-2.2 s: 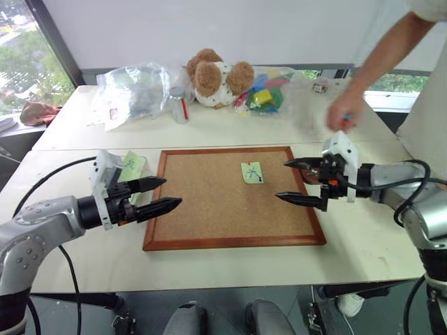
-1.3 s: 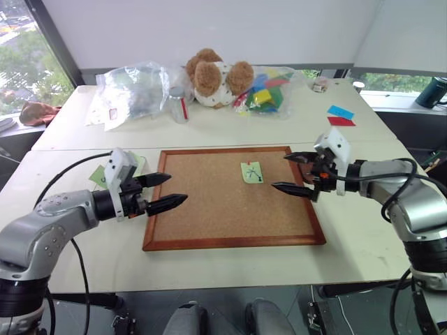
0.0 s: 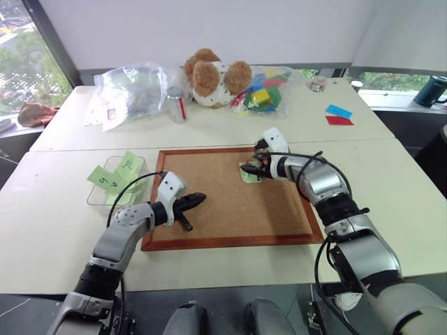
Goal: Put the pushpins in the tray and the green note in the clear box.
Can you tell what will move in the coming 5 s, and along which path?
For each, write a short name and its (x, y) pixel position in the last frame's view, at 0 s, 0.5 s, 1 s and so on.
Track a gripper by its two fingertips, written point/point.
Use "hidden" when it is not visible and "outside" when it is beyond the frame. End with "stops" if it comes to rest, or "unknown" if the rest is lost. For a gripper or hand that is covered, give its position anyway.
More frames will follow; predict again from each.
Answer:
red pushpin: (247, 163) (247, 162) (261, 162) (294, 165) (313, 167) hidden hidden hidden hidden hidden hidden
dark pushpin: (258, 178) (258, 178) (258, 178) (258, 178) (258, 178) (258, 178) hidden hidden (258, 178) (259, 173) (263, 160)
right gripper: (252, 156)/(240, 166) (249, 157)/(243, 162) (260, 160)/(259, 162) (294, 163)/(292, 164) (317, 162)/(307, 166) (304, 149)/(287, 159) (279, 154)/(264, 166) (262, 168)/(252, 177) (259, 172)/(253, 177) (262, 166)/(252, 175) (263, 157)/(260, 159)

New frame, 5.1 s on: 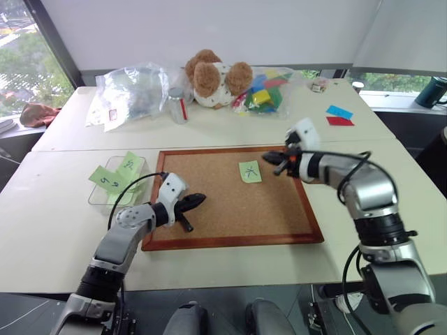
dark pushpin: (264, 158) (287, 153) (299, 162) (311, 172) hidden hidden hidden hidden hidden hidden hidden
green pushpin: (250, 171) (250, 171) (250, 171) (250, 171) (250, 171) (249, 171) (248, 171) (247, 171) (249, 164) (242, 170) (227, 174)
green paper note: (250, 172) (250, 172) (250, 172) (250, 172) (250, 172) (250, 171) (249, 170) (249, 170) (250, 161) (242, 165) (228, 170)
left gripper: (204, 195)/(206, 197) (204, 195)/(206, 197) (203, 195)/(206, 197) (203, 195)/(205, 197) (204, 195)/(206, 197) (204, 195)/(206, 197) (203, 195)/(206, 197) (203, 195)/(205, 198) (202, 179)/(215, 187) (218, 153)/(229, 152) (235, 153)/(244, 151)
right gripper: (263, 155)/(262, 156) (288, 147)/(281, 150) (302, 152)/(289, 157) (316, 157)/(296, 165) (292, 143)/(272, 159) (274, 150)/(260, 163) (259, 160)/(251, 168) (245, 171)/(243, 173) (247, 165)/(245, 167) (240, 170)/(238, 173) (226, 173)/(224, 175)

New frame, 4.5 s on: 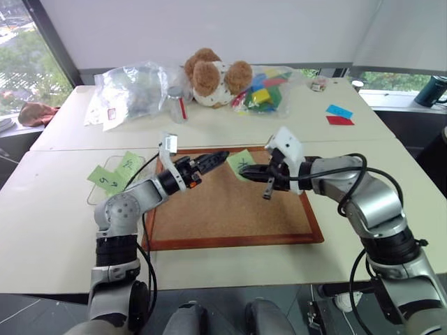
green pushpin: (242, 170) (227, 174) (226, 172) (232, 163) (292, 149) (309, 163) (310, 172) hidden hidden hidden hidden
green paper note: (242, 165) (228, 170) (223, 164) (224, 170) (222, 170) (221, 170) (219, 170) (210, 162) (144, 149) (107, 158) (123, 176)
left gripper: (218, 153)/(229, 152) (235, 153)/(244, 151) (233, 158)/(236, 157) (228, 164)/(231, 163) (227, 162)/(229, 161) (226, 162)/(228, 161) (223, 162)/(226, 161) (214, 153)/(217, 151) (149, 139)/(152, 139) (107, 144)/(113, 146) (101, 147)/(123, 149)
right gripper: (240, 170)/(238, 173) (226, 173)/(224, 175) (224, 171)/(223, 173) (230, 162)/(229, 164) (292, 147)/(290, 149) (309, 158)/(307, 161) (318, 151)/(301, 164) (288, 141)/(275, 166) (258, 151)/(254, 183) (244, 159)/(243, 195) (248, 158)/(246, 193)

